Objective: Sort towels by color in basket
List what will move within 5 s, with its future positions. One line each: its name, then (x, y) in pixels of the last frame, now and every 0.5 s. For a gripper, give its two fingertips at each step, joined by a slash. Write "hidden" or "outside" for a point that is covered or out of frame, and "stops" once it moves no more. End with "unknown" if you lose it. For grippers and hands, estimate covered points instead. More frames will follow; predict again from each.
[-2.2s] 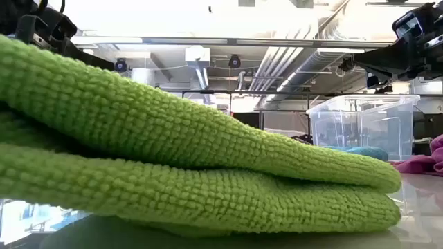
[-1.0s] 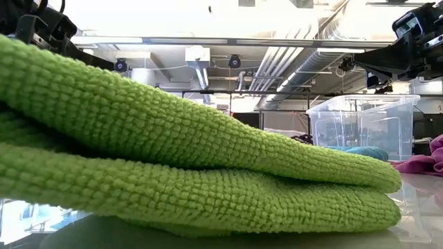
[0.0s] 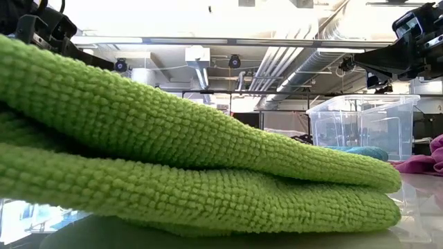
yellow towel: hidden hidden hidden hidden hidden (193, 115) (173, 96) (132, 73) (115, 87) hidden hidden
robot's left gripper: (114, 68)/(114, 68) (119, 49)/(119, 49) (156, 62)/(156, 62) (184, 103)/(189, 103) (173, 147)/(182, 150) (175, 152)/(175, 152) (179, 48)/(179, 48) (129, 48)/(129, 48) (112, 80)/(113, 80) (106, 84)/(114, 86) (140, 58)/(147, 56)

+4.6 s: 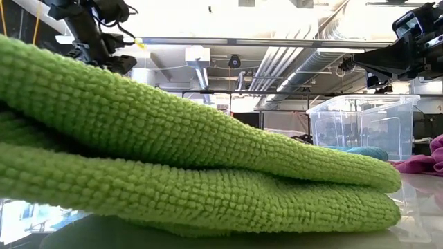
dark teal towel: hidden hidden hidden hidden hidden hidden hidden (239, 121) (242, 109) (244, 99) (242, 95)
robot's left gripper: (110, 84)/(119, 87) (156, 46)/(161, 42) (200, 46)/(198, 40) (236, 114)/(235, 111) (228, 122)/(227, 126) (210, 138)/(209, 144) (210, 161)/(209, 164) (224, 119)/(224, 120) (231, 104)/(231, 104) (236, 96)/(236, 96) (239, 88)/(239, 88)
robot's right gripper: (354, 61)/(354, 61) (354, 61)/(354, 61) (354, 61)/(354, 61) (354, 61)/(354, 61) (354, 61)/(354, 61) (354, 61)/(354, 61) (354, 61)/(354, 61) (354, 61)/(354, 61) (354, 34)/(354, 34) (344, 41)/(341, 46) (299, 63)/(292, 73)

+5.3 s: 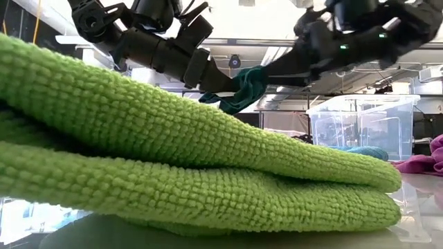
dark teal towel: (242, 92) (254, 93) (307, 85) (348, 88) (355, 111) (363, 133) (364, 138) stops
robot's left gripper: (239, 88)/(239, 88) (236, 88)/(238, 89) (233, 88)/(237, 92) (232, 91)/(237, 94) (232, 93)/(236, 95) (208, 67)/(213, 73) (181, 57)/(185, 61) (182, 65)/(187, 68) (180, 73)/(183, 75) (194, 86)/(191, 89) (192, 127)/(190, 134)
robot's right gripper: (257, 74)/(257, 81) (260, 78)/(260, 79) (327, 40)/(328, 40) (354, 71)/(358, 69) (344, 68)/(351, 65) (275, 49)/(274, 51) (233, 92)/(236, 93) (231, 155)/(237, 153) (217, 147)/(218, 147) (205, 111)/(205, 112) (201, 105)/(201, 107)

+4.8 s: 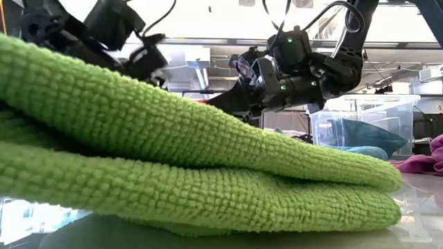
pink towel: (188, 119) (162, 81) (133, 47) (111, 66) hidden hidden hidden hidden hidden hidden hidden
robot's left gripper: (189, 121)/(187, 131) (185, 106)/(185, 107) (144, 42)/(144, 43) (112, 58)/(115, 59) (97, 68)/(110, 73) (105, 70)/(117, 75) (152, 48)/(161, 44) (185, 58)/(190, 55) (95, 77)/(92, 66) outside outside
robot's right gripper: (201, 106)/(201, 106) (206, 75)/(205, 80) (211, 61)/(210, 66) (211, 60)/(209, 65) (211, 61)/(210, 66) (212, 63)/(210, 67) (215, 83)/(215, 85) (222, 89)/(223, 91) (226, 94)/(225, 96) (227, 91)/(225, 94) (228, 89)/(226, 92)

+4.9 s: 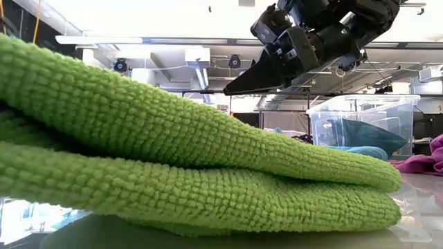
dark teal towel: (364, 138) (364, 138) (364, 138) (364, 138) (364, 138) (364, 138) (364, 138) (367, 140) (371, 142) stops
gray towel: hidden hidden (172, 61) (195, 70) (205, 64) (258, 65) (318, 68) (352, 103) (358, 125) stops
robot's left gripper: outside (28, 123)/(27, 123) (169, 49)/(169, 49) (196, 60)/(196, 60) (225, 37)/(225, 37) (192, 34)/(194, 34) (182, 58)/(184, 59) (183, 58)/(185, 59) (184, 57)/(186, 58) (185, 55)/(187, 56) (190, 58)/(193, 60)
robot's right gripper: (228, 89)/(225, 92) (227, 86)/(224, 89) (224, 64)/(221, 64) (219, 72)/(220, 77) (214, 51)/(214, 57) (256, 73)/(256, 73) (346, 44)/(347, 44) (350, 95)/(351, 95) (349, 118)/(354, 116) (344, 88)/(352, 87) (311, 54)/(313, 62)

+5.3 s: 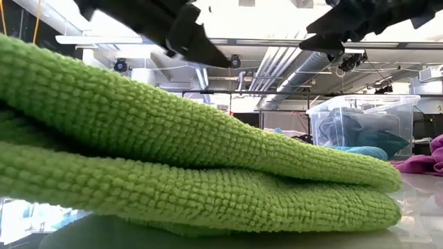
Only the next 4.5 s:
light blue towel: (341, 154) (341, 154) (335, 152) (289, 132) (191, 84) (125, 67) hidden hidden hidden hidden
robot's left gripper: (227, 65)/(230, 66) (280, 112)/(287, 111) (284, 154)/(293, 151) (266, 132)/(266, 132) (181, 27)/(181, 27) (118, 18)/(118, 18) (99, 77)/(103, 80) (103, 62)/(110, 66) (110, 64)/(116, 65) (94, 59)/(96, 56)
robot's right gripper: (307, 32)/(300, 46) (305, 40)/(299, 52) (301, 42)/(295, 53) (300, 38)/(294, 50) (300, 38)/(294, 49) (300, 38)/(294, 50) stops

